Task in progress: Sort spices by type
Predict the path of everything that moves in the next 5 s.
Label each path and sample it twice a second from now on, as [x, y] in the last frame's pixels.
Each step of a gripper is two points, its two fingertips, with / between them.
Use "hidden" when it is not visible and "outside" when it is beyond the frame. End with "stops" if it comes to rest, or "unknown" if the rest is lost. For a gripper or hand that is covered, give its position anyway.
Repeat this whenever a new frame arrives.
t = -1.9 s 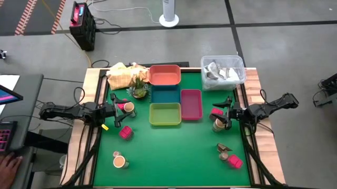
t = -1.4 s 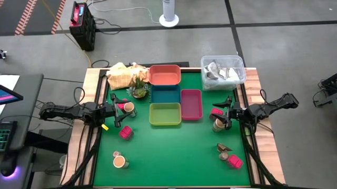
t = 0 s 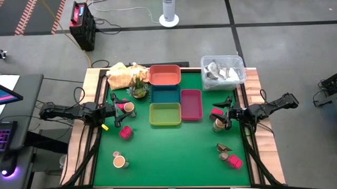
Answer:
robot's left gripper: [131, 103]/[132, 113] [131, 103]/[132, 113] [131, 103]/[132, 113] [131, 103]/[132, 112] [131, 103]/[132, 111] [129, 100]/[129, 109] [126, 98]/[127, 108] [127, 100]/[127, 110] stops
robot's right gripper: [212, 114]/[212, 105] [212, 114]/[212, 105] [212, 114]/[212, 105] [213, 112]/[213, 104] [213, 111]/[212, 105] [210, 106]/[213, 99] [208, 111]/[213, 102] [209, 114]/[214, 103] [212, 115]/[218, 103] [215, 118]/[220, 108] [217, 117]/[220, 110]

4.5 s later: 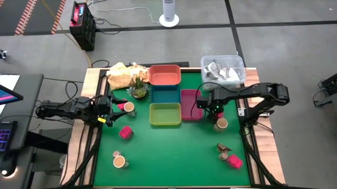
pink spice box: [217, 114] [218, 114] hidden hidden [190, 98] [189, 98] [189, 96] stops
robot's left gripper: [128, 102]/[128, 111] [128, 101]/[128, 111] [127, 101]/[128, 110] [128, 104]/[128, 113] [128, 104]/[129, 113] [129, 101]/[131, 111] [122, 101]/[126, 110] [122, 112]/[124, 120] [123, 121]/[126, 129] [121, 124]/[126, 132] [121, 125]/[129, 135]
robot's right gripper: [215, 118]/[220, 108] [217, 117]/[220, 110] [205, 103]/[208, 95] [194, 97]/[194, 90] [189, 98]/[190, 90] [189, 98]/[191, 89] [184, 96]/[186, 85] [181, 105]/[184, 93] [180, 105]/[186, 94] [177, 110]/[182, 98] [177, 113]/[182, 101]

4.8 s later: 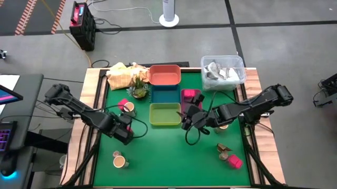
pink spice box: [126, 133] hidden hidden [138, 133] [150, 133] [153, 132] [153, 132] [153, 132] [153, 132] [155, 130] [169, 121]
robot's left gripper: [121, 124]/[129, 134] [121, 127]/[129, 137] [124, 130]/[130, 139] [138, 131]/[139, 138] [154, 129]/[153, 137] [154, 122]/[153, 133] [141, 120]/[142, 131] [139, 121]/[140, 132] stops
robot's right gripper: [177, 112]/[182, 100] [177, 114]/[182, 102] [176, 113]/[182, 102] [176, 116]/[181, 104] [182, 120]/[186, 108] [179, 123]/[183, 112] [160, 132]/[161, 120] [149, 139]/[149, 126] [151, 137]/[151, 125] [153, 135]/[153, 127] [170, 126]/[170, 118]

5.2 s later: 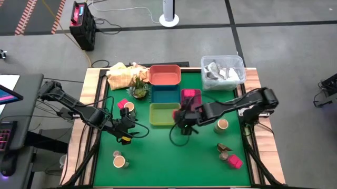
pink spice box: [178, 115] [184, 111] [189, 107] [193, 104] stops
robot's right gripper: [178, 119]/[179, 110] [188, 106]/[190, 98] [188, 105]/[190, 97] [189, 106]/[191, 98] [189, 107]/[191, 99] [190, 107]/[192, 95] [201, 124]/[205, 111] [210, 150]/[218, 140] [225, 169]/[235, 160] [231, 167]/[241, 158] [230, 165]/[239, 156]

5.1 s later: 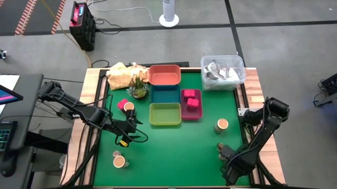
robot's left gripper: [143, 124]/[141, 136] [143, 124]/[141, 136] [146, 119]/[145, 131] [145, 119]/[145, 131] [144, 118]/[144, 130] [142, 119]/[141, 131] [137, 120]/[136, 131] [130, 112]/[131, 123] [118, 102]/[122, 111] [119, 100]/[123, 108] [120, 99]/[125, 108]
robot's right gripper: [230, 165]/[238, 157] [234, 170]/[240, 164] [221, 161]/[226, 154] [197, 121]/[200, 113] [191, 109]/[192, 101] [191, 110]/[192, 102] [190, 110]/[192, 101] [190, 109]/[192, 100] [186, 107]/[190, 97] [180, 119]/[184, 109] [177, 126]/[181, 115]

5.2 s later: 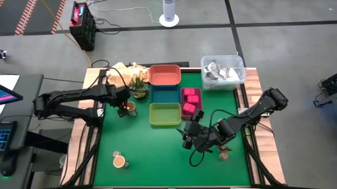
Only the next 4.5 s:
pink spice box: [124, 105] [126, 106] [123, 102] [137, 117] [151, 133] [159, 142] [159, 141] [158, 140] [158, 140] hidden
robot's left gripper: [120, 100]/[125, 108] [123, 103]/[126, 109] [118, 100]/[120, 106] [135, 101]/[136, 109] [152, 130]/[150, 139] [162, 138]/[159, 146] [162, 130]/[158, 141] [147, 117]/[145, 129] [143, 114]/[142, 127] [140, 108]/[140, 120]
robot's right gripper: [176, 129]/[181, 118] [177, 134]/[181, 123] [177, 135]/[182, 124] [179, 137]/[184, 126] [181, 140]/[185, 130] [184, 147]/[188, 137] [183, 145]/[188, 136] [162, 146]/[165, 136] [156, 144]/[159, 130] [156, 147]/[158, 134]

